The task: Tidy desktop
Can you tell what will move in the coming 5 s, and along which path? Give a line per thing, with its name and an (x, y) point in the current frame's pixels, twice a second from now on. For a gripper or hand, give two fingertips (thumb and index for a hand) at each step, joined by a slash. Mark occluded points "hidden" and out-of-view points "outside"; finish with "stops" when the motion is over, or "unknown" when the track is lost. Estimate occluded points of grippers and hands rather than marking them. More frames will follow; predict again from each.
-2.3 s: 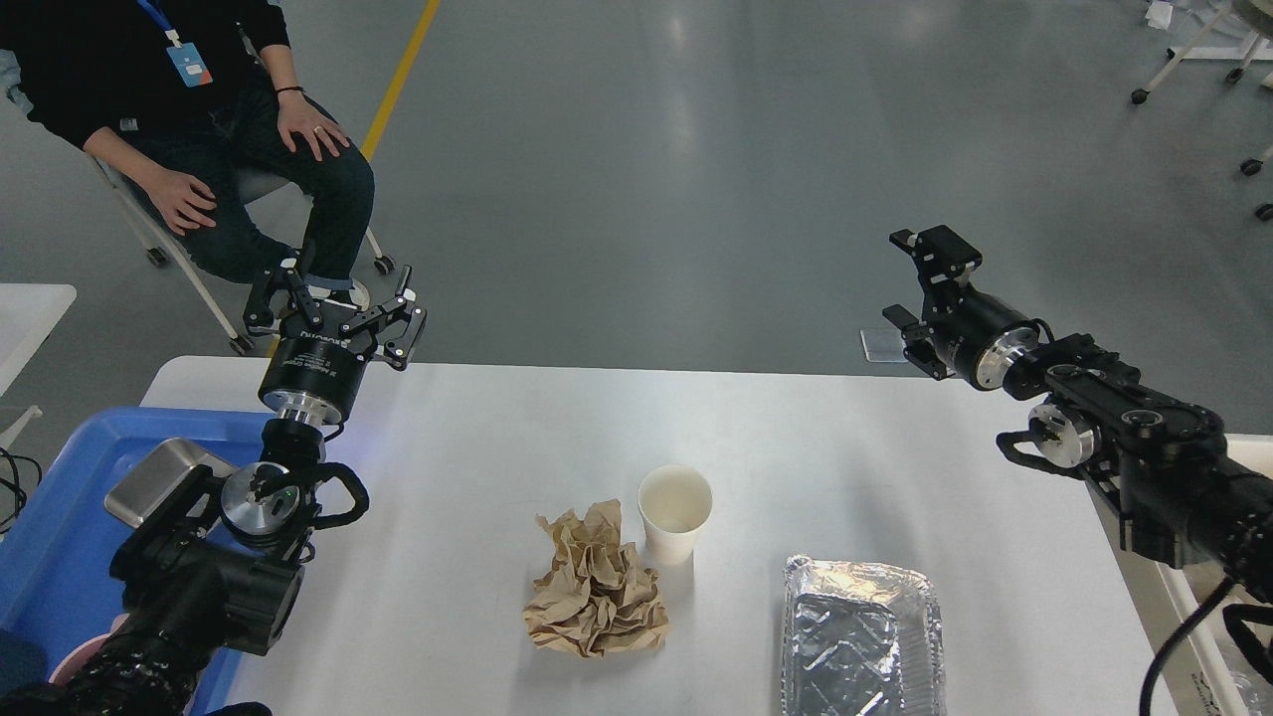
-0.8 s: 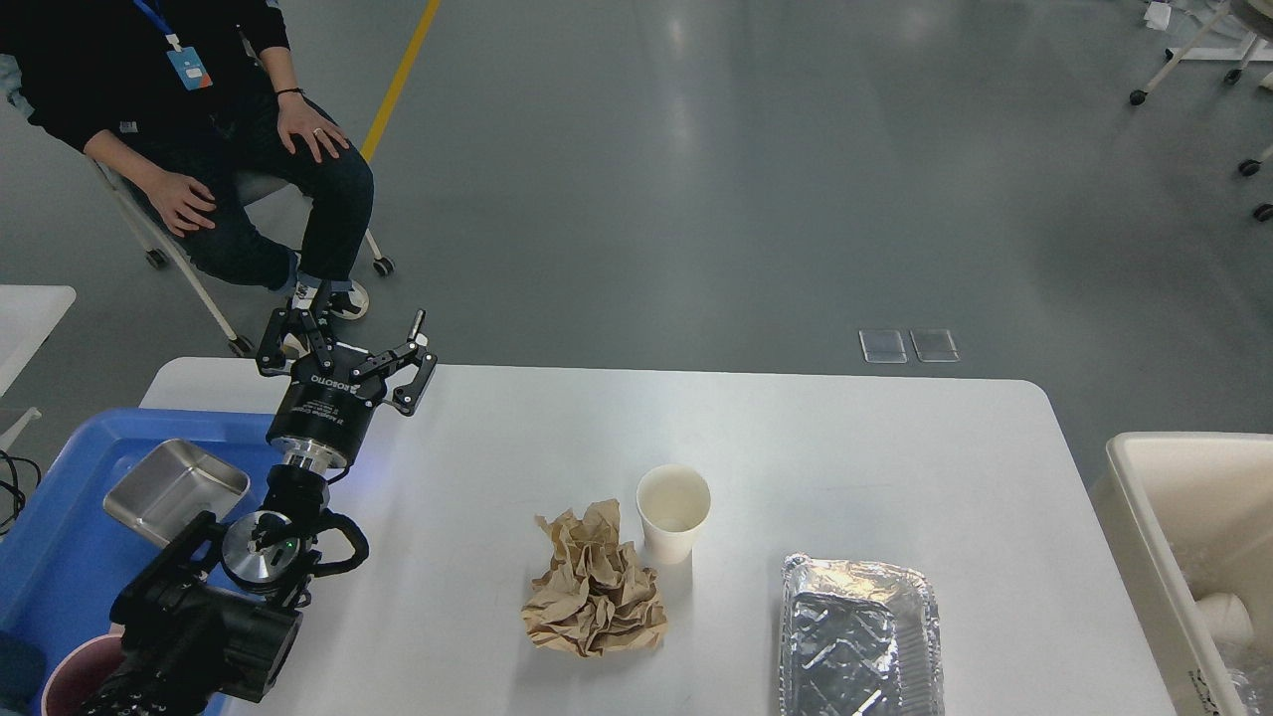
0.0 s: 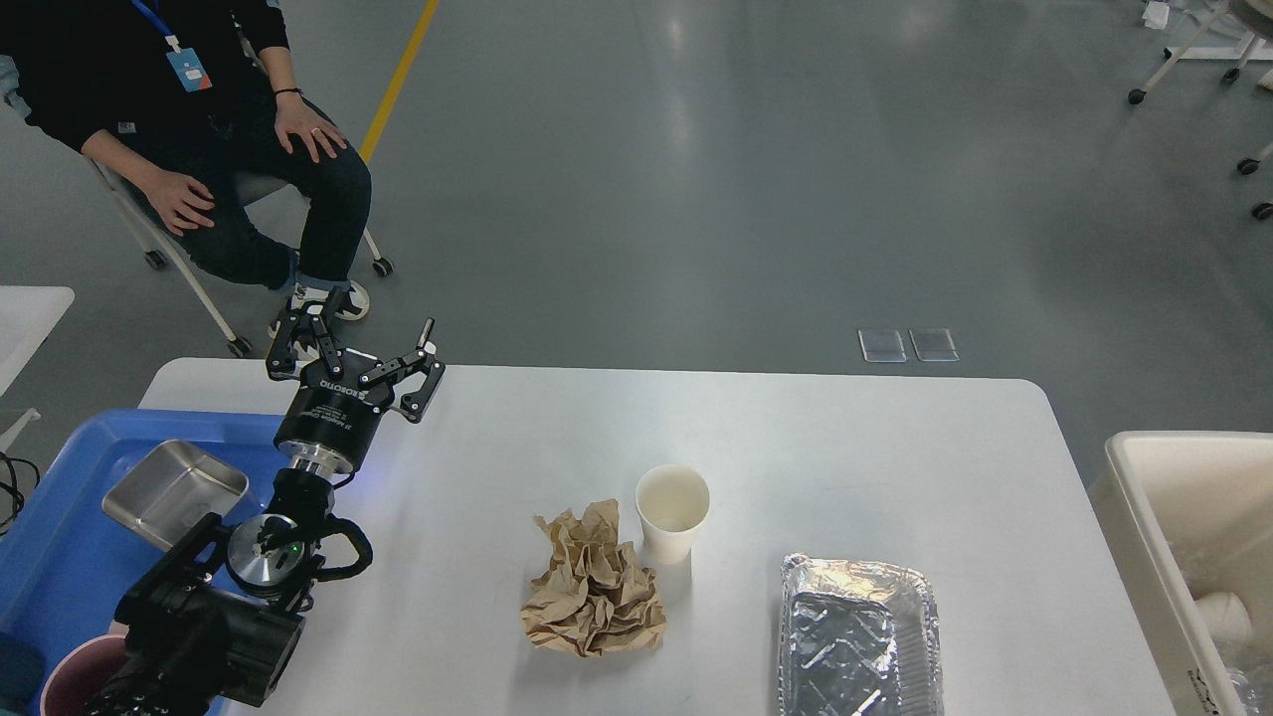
aluminum foil tray: (859, 650) (859, 650) (859, 650) (859, 650) (859, 648) (854, 647) (829, 645) (850, 606) (869, 514) (865, 501) (825, 493)
hand on the left: (211, 193)/(213, 207) (225, 177)/(230, 191) (283, 200)/(293, 216) (396, 239)/(408, 255) (654, 317)/(673, 346) (780, 477)/(775, 522) (789, 472)/(767, 531) (591, 257)/(604, 282) (447, 285)/(459, 305) (374, 241)/(384, 257) (320, 222)/(333, 239)
hand on the right: (290, 153)/(318, 163) (308, 161)/(334, 177) (372, 178)/(398, 194) (461, 218)/(487, 232) (528, 267)/(558, 280) (580, 290)/(603, 304) (581, 286)/(606, 302) (585, 319)/(603, 323) (512, 266)/(536, 284) (410, 195)/(436, 207) (363, 179)/(389, 190)
robot's left gripper: (351, 289)/(433, 318) (339, 288)/(421, 319) (327, 288)/(410, 319) (317, 291)/(399, 323) (317, 295)/(399, 326) (304, 304)/(386, 335) (304, 305)/(386, 336) (302, 303)/(384, 334) (314, 294)/(395, 329) (315, 271)/(397, 307) (300, 259)/(382, 299)
robot's right gripper: outside outside outside outside outside outside outside (889, 688)/(889, 688) (924, 549)/(924, 549) (928, 513)/(928, 513) (934, 527)/(934, 527)

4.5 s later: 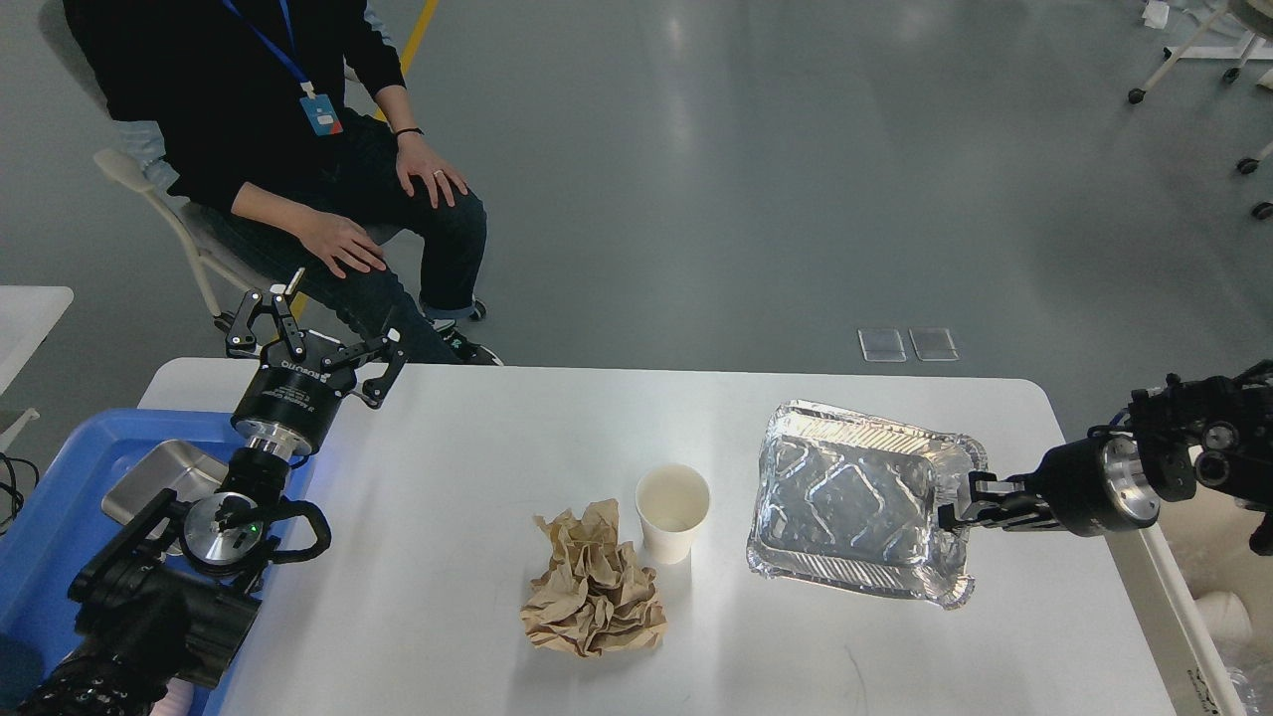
aluminum foil tray: (865, 501) (823, 493) (781, 484) (767, 472) (791, 456) (815, 439) (811, 425) (815, 411) (810, 399) stops
hand on the left: (374, 241)/(384, 257) (317, 221)/(330, 239) (260, 202)/(276, 221) (229, 191)/(247, 211) (229, 191)/(247, 211) (229, 191)/(247, 211) (229, 191)/(247, 211) (229, 191)/(247, 211) (236, 192)/(253, 212) (255, 194)/(271, 214) (296, 150)/(307, 168)
hand on the right: (410, 195)/(436, 207) (361, 178)/(387, 190) (311, 162)/(339, 172) (284, 153)/(312, 163) (284, 153)/(312, 163) (285, 153)/(312, 163) (286, 153)/(314, 163) (286, 153)/(314, 163) (281, 147)/(308, 156) (277, 129)/(303, 137) (243, 106)/(272, 111)
robot's left gripper: (315, 270)/(397, 306) (299, 259)/(380, 299) (329, 246)/(395, 304) (316, 228)/(377, 289) (446, 306)/(470, 377) (347, 378)/(329, 446) (8, 310)/outside outside (254, 278)/(197, 328) (483, 381)/(420, 415) (592, 450)/(525, 470)
robot's right gripper: (929, 514)/(929, 514) (930, 527)/(930, 527) (841, 496)/(841, 496) (837, 489)/(837, 489) (890, 469)/(890, 469) (888, 462)/(888, 462) (882, 443)/(882, 443) (885, 433)/(885, 433) (879, 419)/(879, 419) stops

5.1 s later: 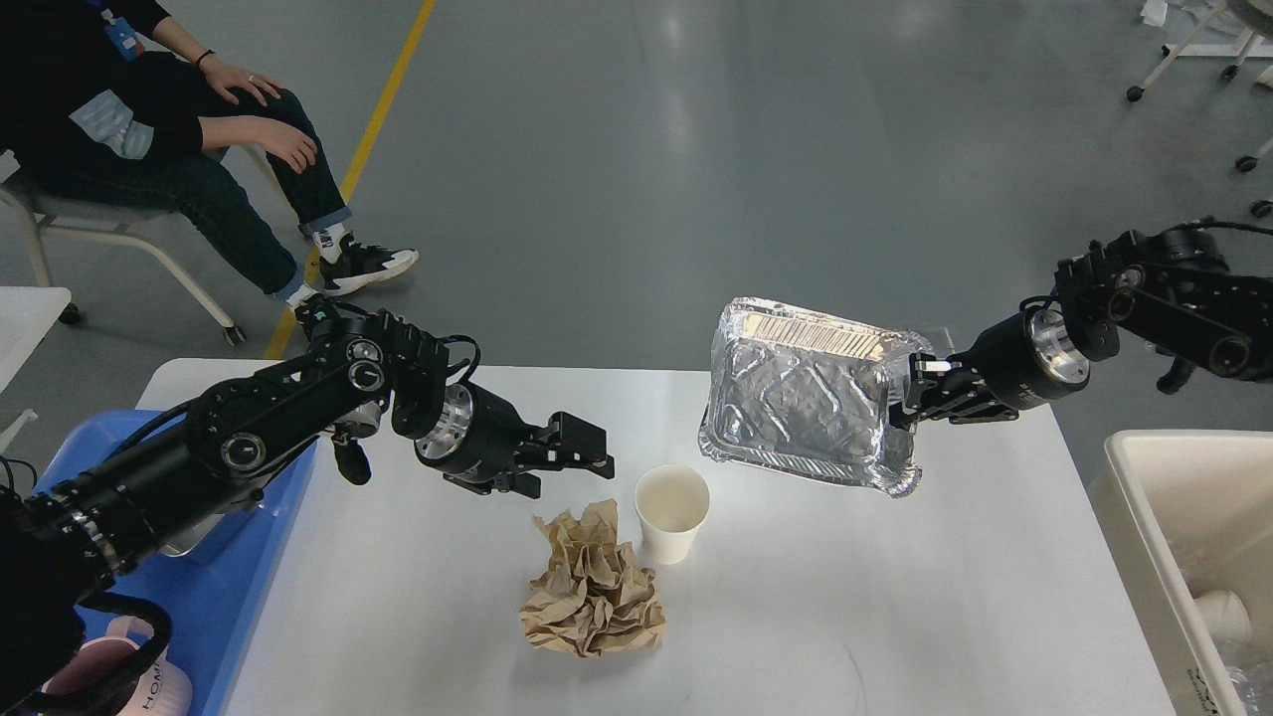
aluminum foil tray: (814, 396) (815, 393) (818, 390) (821, 386) (821, 387) (810, 392) (788, 401) (731, 426) (715, 428) stops
white paper cup: (674, 513) (674, 513) (674, 513) (662, 517) (634, 493) (582, 368) (562, 234) (695, 171) (759, 235) (772, 316) (765, 312)
hand on the left: (304, 139)/(314, 157) (292, 122)/(301, 140) (280, 111)/(288, 126) (259, 157)/(269, 169) (257, 171)/(272, 180) (213, 149)/(228, 160) (166, 123)/(180, 134) (153, 99)/(165, 109) (110, 72)/(124, 84) (50, 50)/(64, 64) (14, 42)/(25, 57)
hand on the right: (235, 101)/(265, 105) (222, 99)/(254, 101) (232, 98)/(263, 102) (277, 126)/(305, 134) (302, 164)/(327, 177) (270, 143)/(295, 159) (229, 113)/(255, 131) outside (110, 74)/(129, 90) (48, 55)/(72, 77) (11, 45)/(33, 68)
robot's left gripper: (605, 459)/(537, 479) (634, 476)/(566, 496) (649, 489)/(605, 501) (631, 504)/(627, 505) (594, 488)/(594, 488) (569, 392)/(569, 392) (491, 202)/(491, 202) (630, 156)/(630, 156) (704, 226)/(704, 226) (737, 314)/(737, 314) (704, 290)/(704, 290)
robot's right gripper: (885, 417)/(885, 417) (883, 418)/(883, 418) (886, 414)/(886, 414) (890, 412)/(890, 412) (889, 411)/(889, 411) (889, 406)/(889, 406) (864, 421)/(864, 421) (805, 443)/(805, 443) (785, 446)/(785, 446) (781, 439)/(781, 439) (786, 436)/(786, 436)

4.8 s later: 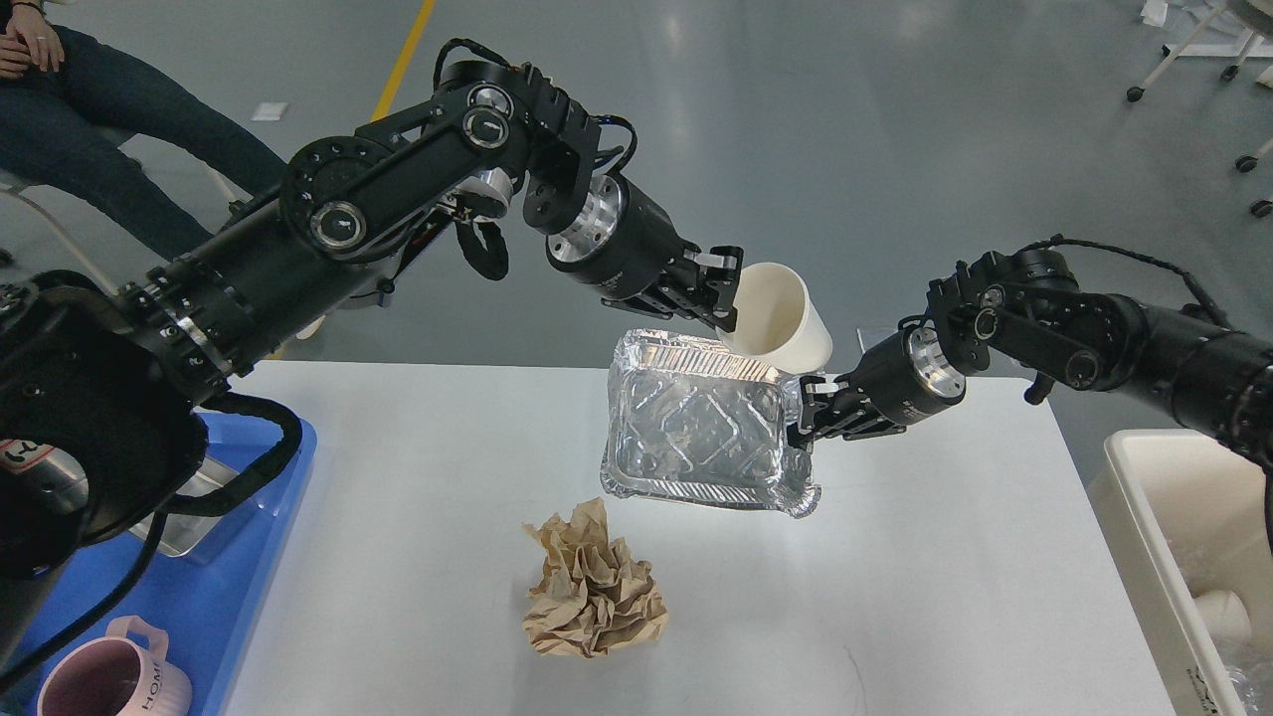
aluminum foil tray: (712, 422) (717, 416) (721, 415) (721, 409) (706, 398) (696, 400) (701, 398) (708, 396) (730, 382) (735, 372) (734, 365)
white paper cup: (774, 318) (749, 300) (744, 301) (739, 339) (725, 390) (728, 455) (728, 449) (732, 444) (746, 416) (748, 406) (747, 399)
hand on the left: (18, 44)/(30, 58) (6, 40)/(16, 55) (0, 38)/(10, 54) (2, 38)/(12, 54) (2, 38)/(12, 54) (0, 38)/(10, 54) (0, 38)/(10, 54) (2, 38)/(12, 54) (4, 36)/(15, 52) (15, 45)/(29, 60) (51, 63)/(66, 75)
hand on the right: (14, 46)/(38, 70) (5, 43)/(22, 64) (0, 42)/(16, 62) (2, 42)/(18, 62) (2, 42)/(18, 62) (0, 42)/(16, 62) (0, 42)/(16, 63) (2, 42)/(18, 62) (4, 42)/(21, 63) (15, 46)/(37, 67) (40, 53)/(65, 72)
robot's left gripper: (731, 319)/(731, 319) (686, 281)/(686, 281) (704, 294)/(704, 294) (693, 339)/(693, 339) (685, 376)/(685, 376) (734, 366)/(653, 372) (681, 291)/(604, 315) (607, 148)/(571, 218) (510, 178)/(519, 242) (382, 310)/(358, 358) (203, 377)/(159, 416)
robot's right gripper: (784, 439)/(784, 439) (787, 432)/(787, 432) (794, 432)/(794, 432) (797, 428)/(797, 428) (781, 415)/(781, 415) (772, 418)/(772, 418) (774, 418)/(774, 418) (780, 420)/(780, 420) (800, 409)/(800, 409) (804, 400)/(804, 400) (805, 394)/(805, 394)

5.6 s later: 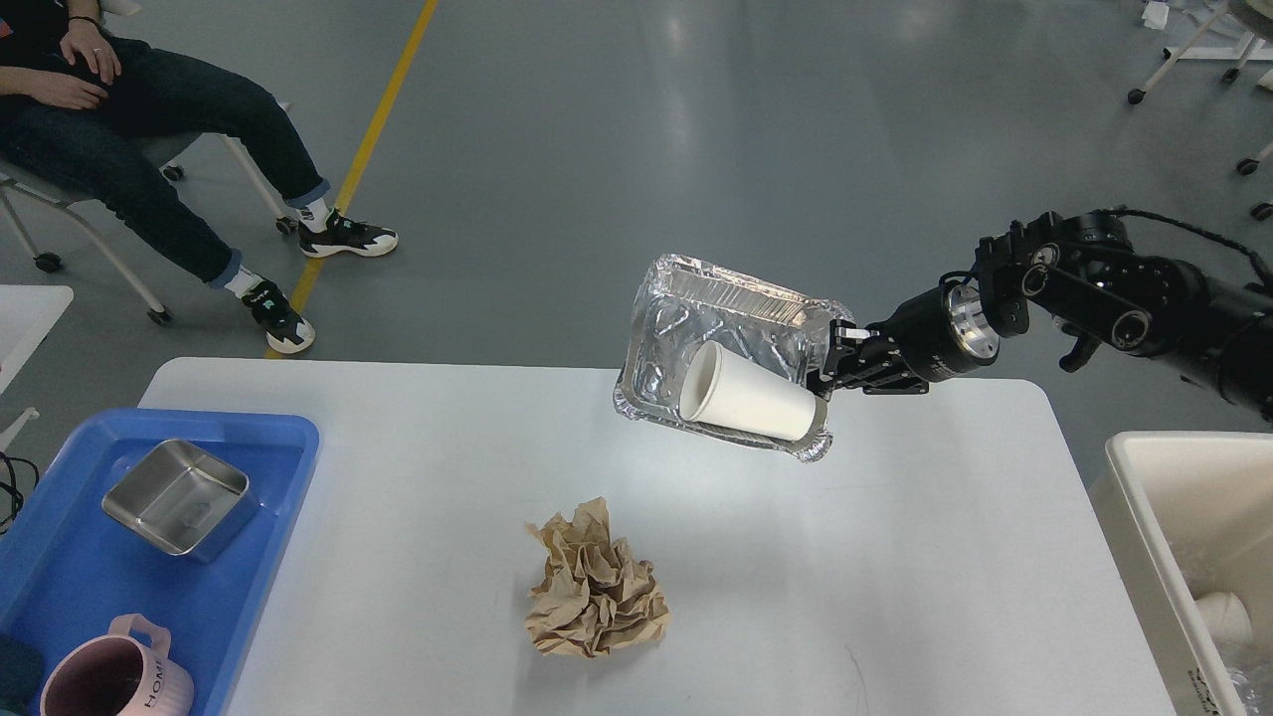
aluminum foil tray: (732, 356) (738, 354) (743, 355) (746, 359) (748, 356) (748, 356) (749, 356) (735, 370) (702, 394) stops
white paper cup: (746, 392) (753, 390) (757, 391) (762, 395) (762, 392) (762, 392) (763, 392) (750, 406) (718, 430) stops
crumpled brown paper: (595, 587) (595, 587) (595, 587) (596, 587) (599, 591) (577, 580) (519, 483) (505, 307) (625, 166) (720, 320) (708, 346)
hand on the left: (92, 84)/(107, 94) (102, 87)/(118, 98) (92, 87)/(109, 99) (65, 83)/(83, 95) (34, 82)/(49, 92) (7, 84)/(21, 92) (2, 84)/(13, 92) (8, 81)/(23, 90) (28, 80)/(44, 92) (68, 82)/(83, 92) (103, 91)/(119, 103)
hand on the right: (70, 62)/(98, 78) (81, 67)/(107, 84) (72, 65)/(99, 80) (43, 59)/(73, 75) (10, 58)/(40, 71) (0, 60)/(15, 78) (0, 61)/(9, 78) (1, 61)/(16, 76) (4, 58)/(30, 72) (40, 58)/(70, 72) (83, 67)/(107, 83)
robot's left gripper: (3, 355)/outside (345, 408)/(283, 428) (577, 488)/(509, 487) (579, 522)/(508, 522) (604, 559)/(591, 558) (576, 549)/(576, 549) (526, 437)/(526, 437) (446, 183)/(446, 183) (620, 138)/(620, 138) (711, 271)/(711, 271) (734, 295)/(665, 298)
robot's right gripper: (803, 384)/(803, 384) (804, 385)/(804, 385) (816, 385)/(816, 385) (816, 389)/(816, 389) (818, 386)/(818, 386) (817, 386)/(817, 386) (821, 385)/(821, 385) (800, 407)/(800, 407) (774, 419)/(774, 419) stops

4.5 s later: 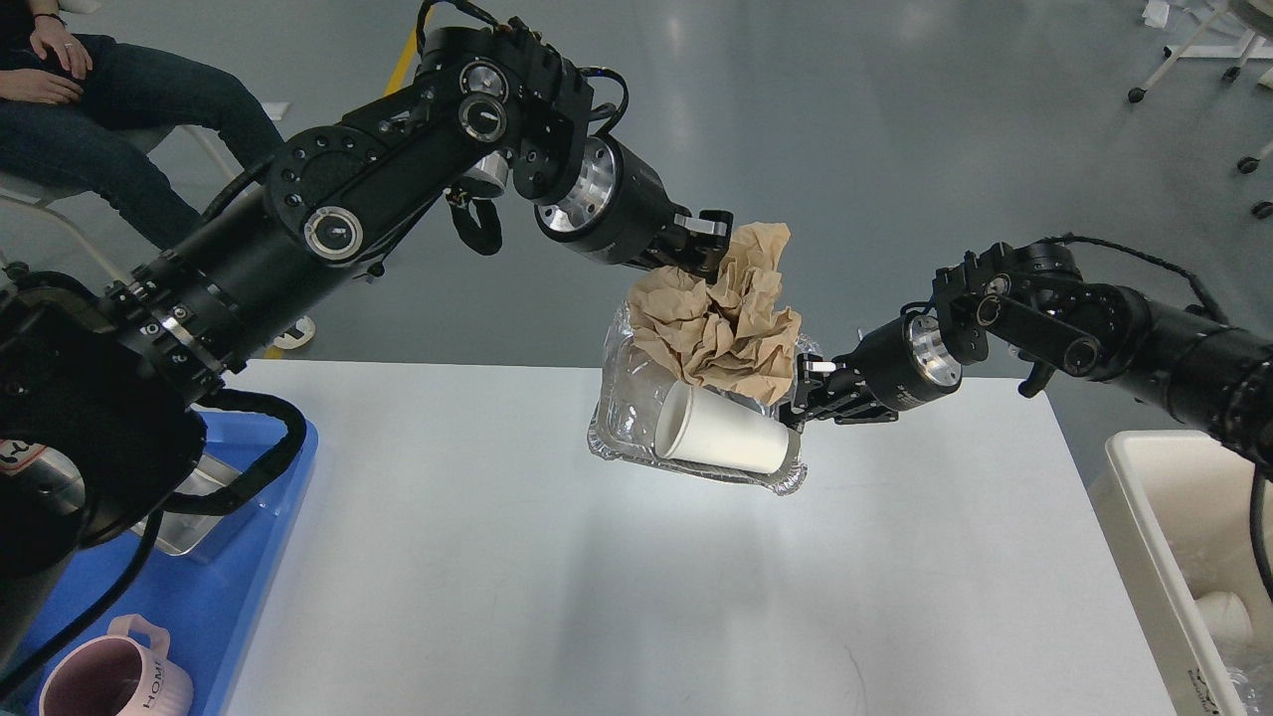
aluminum foil tray: (704, 394) (696, 390) (704, 390) (716, 386) (734, 380) (755, 378) (855, 322) (1035, 309) (1231, 320) (1271, 363) (1271, 433)
white paper cup: (720, 430) (718, 430) (723, 428) (733, 425) (750, 420) (767, 416) (850, 365) (1016, 354) (1197, 357) (1259, 391) (1271, 452)
crumpled brown paper: (720, 320) (708, 346) (728, 358) (744, 352) (766, 346) (790, 344) (906, 299) (1099, 289) (1271, 302) hidden hidden
hand on the left: (68, 82)/(84, 92) (103, 91)/(119, 103) (140, 101)/(156, 113) (165, 109)/(181, 121) stops
hand on the right: (40, 58)/(70, 72) (83, 67)/(107, 83) (122, 78)/(146, 93) (148, 84)/(171, 101) stops
robot's left gripper: (711, 272)/(711, 272) (735, 295)/(665, 298) (758, 270)/(678, 295) (727, 240)/(655, 283) (619, 142)/(621, 239) (441, 106)/(506, 181) (436, 170)/(507, 225) (444, 187)/(514, 242) (443, 207)/(511, 261) (439, 217)/(507, 270) (440, 220)/(506, 274)
robot's right gripper: (777, 417)/(777, 417) (774, 411)/(774, 411) (780, 410)/(780, 410) (786, 411)/(786, 411) (806, 409)/(806, 409) (828, 412)/(828, 412) (888, 389)/(888, 389) (1054, 394)/(1054, 394) (1226, 416)/(1226, 416) outside outside

